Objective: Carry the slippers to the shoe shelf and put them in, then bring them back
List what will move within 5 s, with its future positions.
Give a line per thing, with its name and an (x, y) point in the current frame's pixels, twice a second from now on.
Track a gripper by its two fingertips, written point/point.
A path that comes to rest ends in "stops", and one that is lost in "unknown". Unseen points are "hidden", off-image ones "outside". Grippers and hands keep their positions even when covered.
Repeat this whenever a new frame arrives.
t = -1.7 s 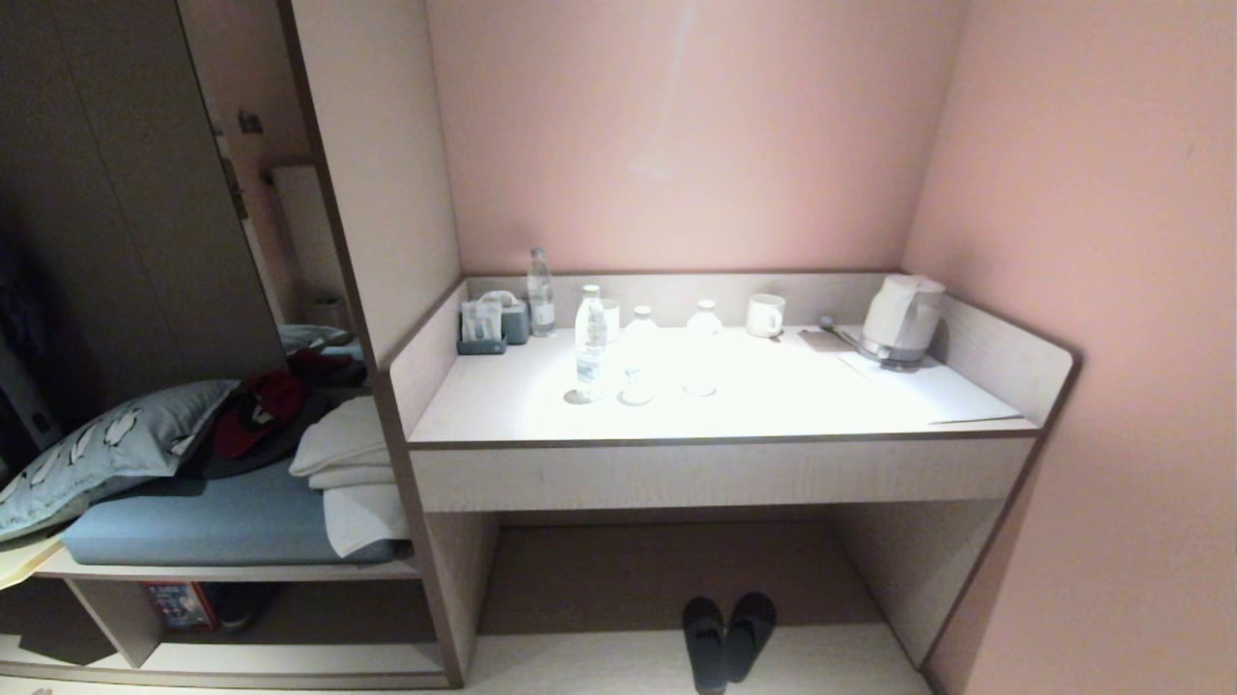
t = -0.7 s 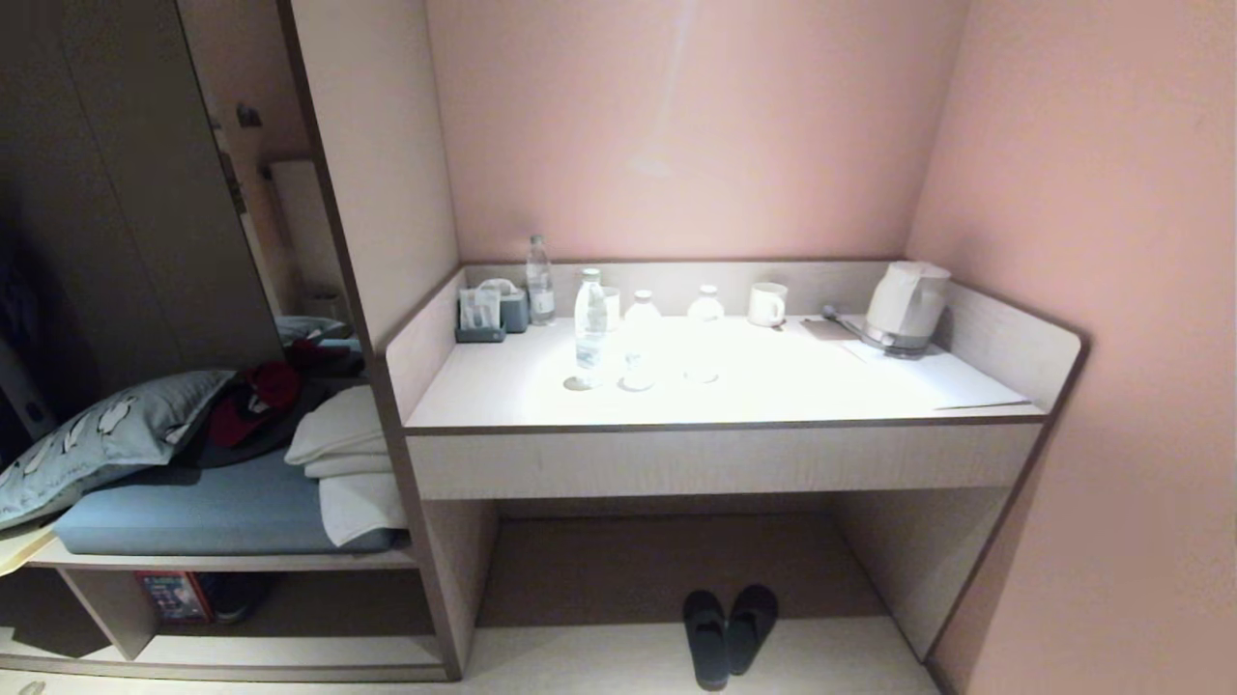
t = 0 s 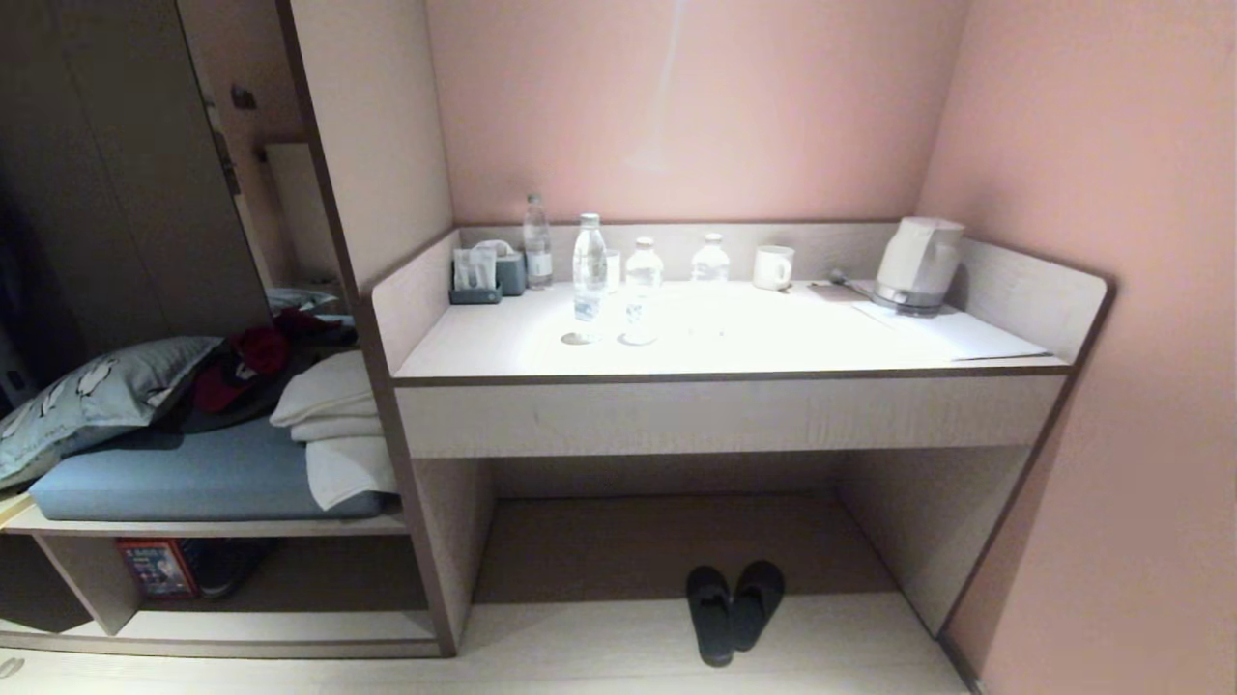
black slipper: (709, 616) (714, 597) (717, 580) (717, 571) (717, 566) (718, 546) (719, 525) (721, 498) (725, 466) (730, 434) (736, 403)
black slipper: (756, 604) (759, 585) (763, 569) (765, 562) (766, 556) (766, 535) (767, 514) (770, 486) (776, 455) (783, 423) (792, 391)

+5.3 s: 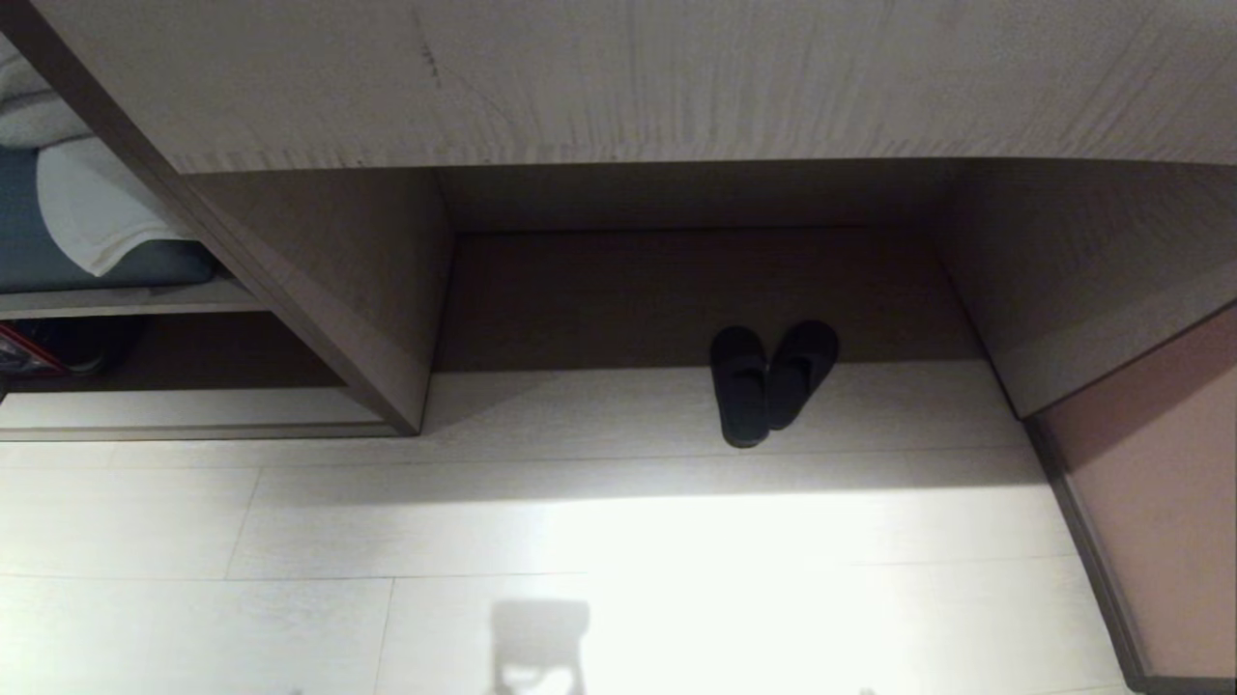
black slipper: (740, 386) (749, 353) (760, 318) (774, 282) (794, 241) (821, 199) (849, 157) (877, 115) stops
black slipper: (798, 375) (813, 340) (829, 305) (851, 265) (879, 224) (917, 179) (958, 134) (998, 88) stops

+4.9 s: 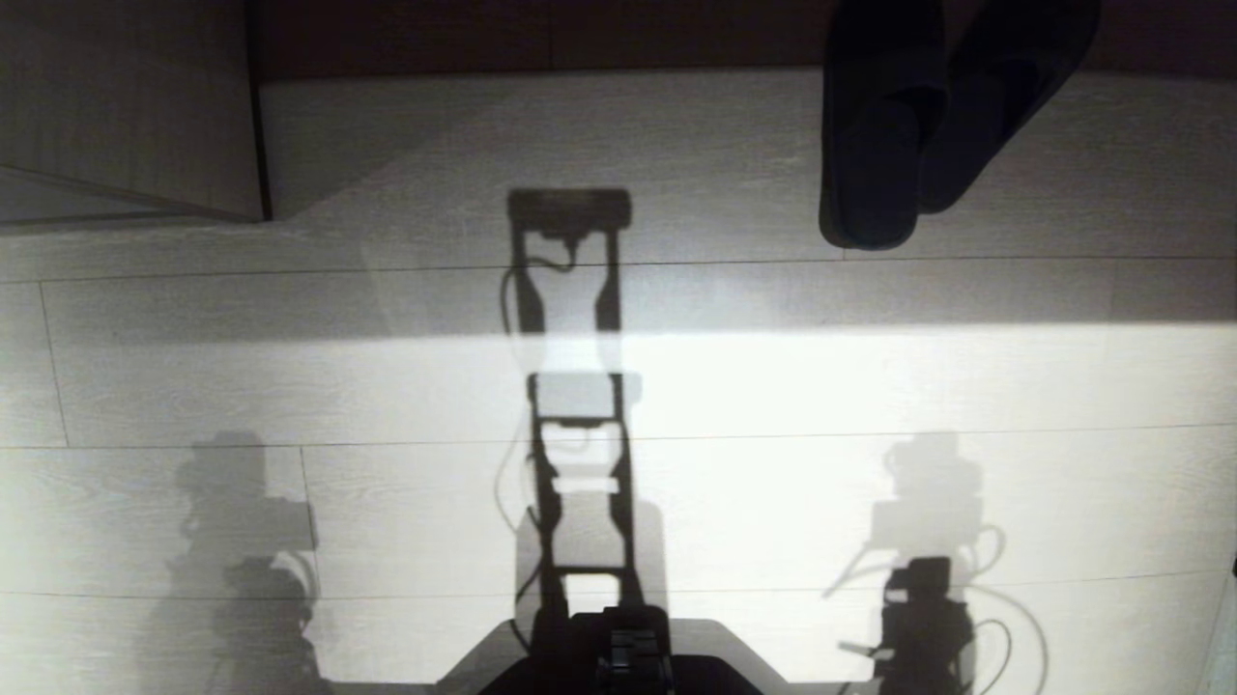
robot's right gripper: outside outside outside (1095, 305)/(1099, 305) (992, 219)/(995, 219) (1013, 185)/(1016, 185) (992, 163)/(995, 163) (978, 163)/(981, 162) (980, 160)/(983, 159) (960, 121)/(963, 121) (975, 84)/(978, 83)

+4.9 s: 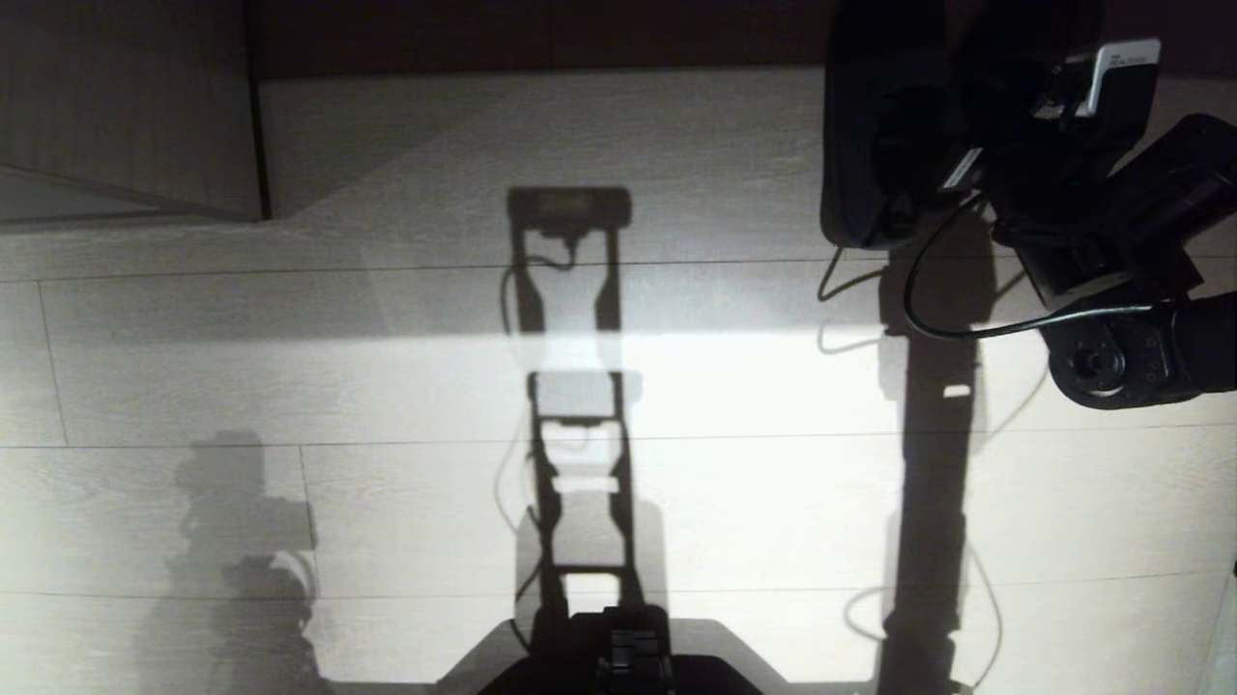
robot's right gripper: (973, 84)/(977, 83) (977, 73)/(980, 73) (956, 85)/(960, 84) (917, 133)/(919, 133) (916, 134)/(935, 131) (888, 133)/(961, 122) (881, 115)/(975, 103) (862, 112)/(961, 99) (839, 125)/(937, 111) (848, 123)/(946, 109) (868, 112)/(968, 99)

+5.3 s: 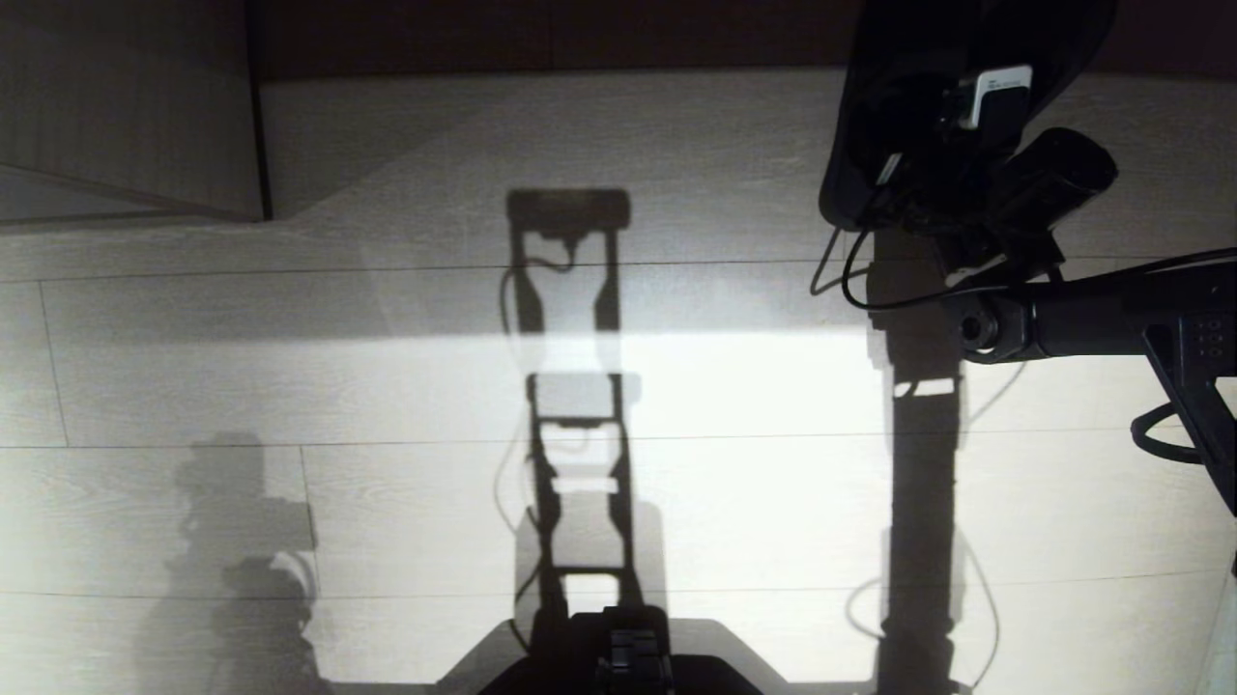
black slipper: (897, 97) (908, 91) (929, 103) (931, 102) (928, 97) (924, 96) (924, 99) (924, 100) (926, 100) (930, 93) (933, 87)
black slipper: (1017, 75) (1024, 72) (1023, 78) (1031, 74) (1040, 69) (1041, 69) (1034, 73) (1030, 75) (1031, 74) (1035, 68) (1040, 62)
robot's right gripper: (877, 111)/(977, 99) (888, 108)/(988, 97) (900, 122)/(1001, 112) (926, 99)/(1036, 88) (950, 80)/(1068, 69) (950, 85)/(1068, 71) (930, 105)/(1046, 82) (913, 115)/(1026, 87) (915, 111)/(1027, 86) (928, 95)/(1040, 76) (952, 63)/(1062, 58)

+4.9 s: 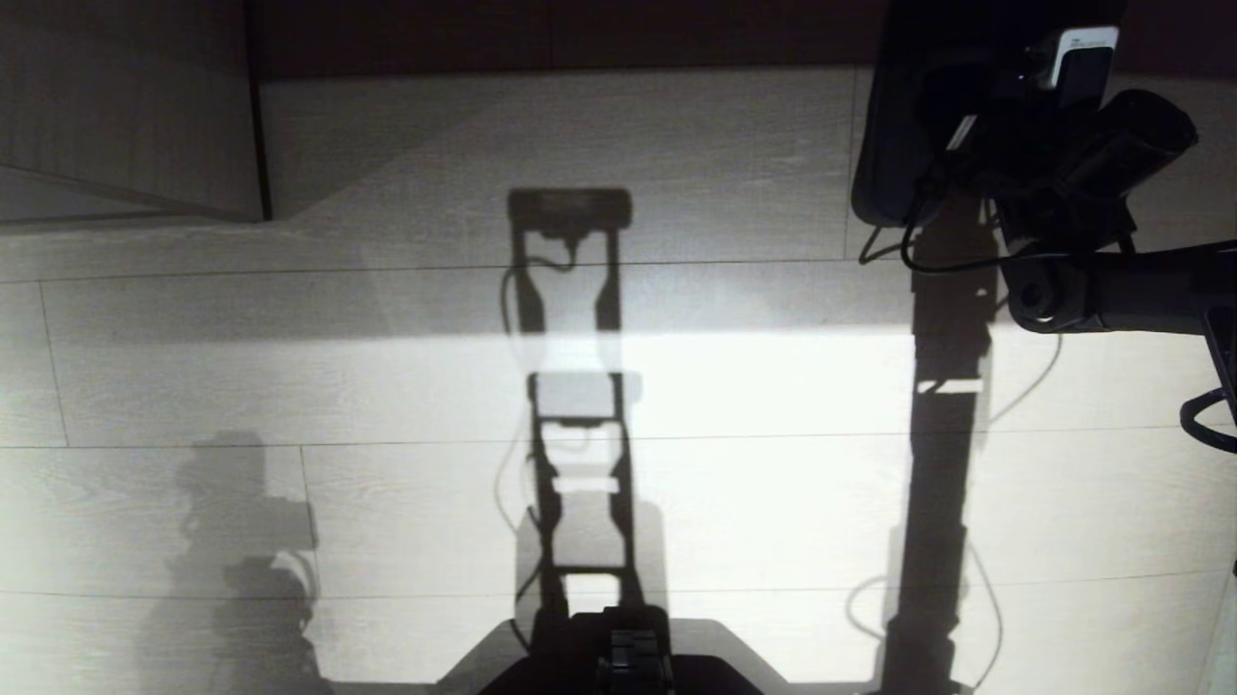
black slipper: (932, 87) (935, 89) (936, 87) (937, 81) (935, 75) (935, 77) (944, 81) (954, 86) (965, 85) (980, 69) (995, 53)
black slipper: (1040, 62) (1042, 64) (1044, 62) (1051, 56) (1057, 50) (1055, 52) (1053, 53) (1051, 54) (1054, 51) (1071, 38) (1087, 25)
robot's right gripper: (948, 66)/(1058, 59) (952, 68)/(1059, 65) (953, 68)/(1060, 66) (970, 46)/(1081, 46) (981, 31)/(1095, 31) (976, 39)/(1089, 38) (1001, 46)/(1054, 45) (1023, 50)/(1026, 50) (1022, 53)/(1025, 52) (1038, 23)/(1041, 24) (1042, 17)/(1045, 17)

